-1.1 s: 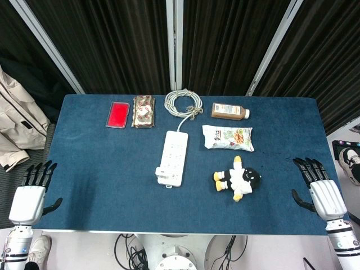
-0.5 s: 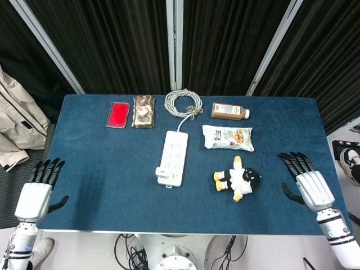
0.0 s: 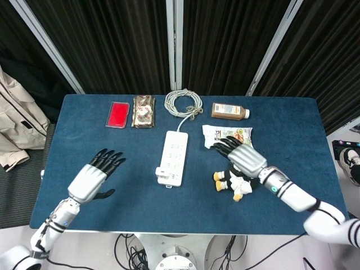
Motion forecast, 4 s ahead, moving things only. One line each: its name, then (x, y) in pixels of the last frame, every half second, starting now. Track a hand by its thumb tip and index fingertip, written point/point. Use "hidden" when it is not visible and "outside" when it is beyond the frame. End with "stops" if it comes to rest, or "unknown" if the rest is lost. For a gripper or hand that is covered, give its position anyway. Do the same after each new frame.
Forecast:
white charger plug: (162, 172) (162, 172) (162, 172) (163, 172) (163, 171) (165, 171) (164, 170) (156, 163) (137, 162)
left robot hand: (114, 190)/(125, 159) (146, 183)/(161, 156) (161, 183)/(173, 163) (162, 180)/(170, 166) (163, 179)/(170, 166) (164, 178)/(171, 165) (164, 177)/(170, 164) (156, 172)/(162, 158) (138, 172)/(144, 152)
right robot hand: (229, 166)/(211, 147) (193, 158)/(175, 143) (190, 159)/(174, 147) (188, 159)/(174, 148) (188, 159)/(174, 148) (188, 159)/(174, 148) (188, 159)/(173, 148) (188, 160)/(173, 149) (203, 154)/(188, 139)

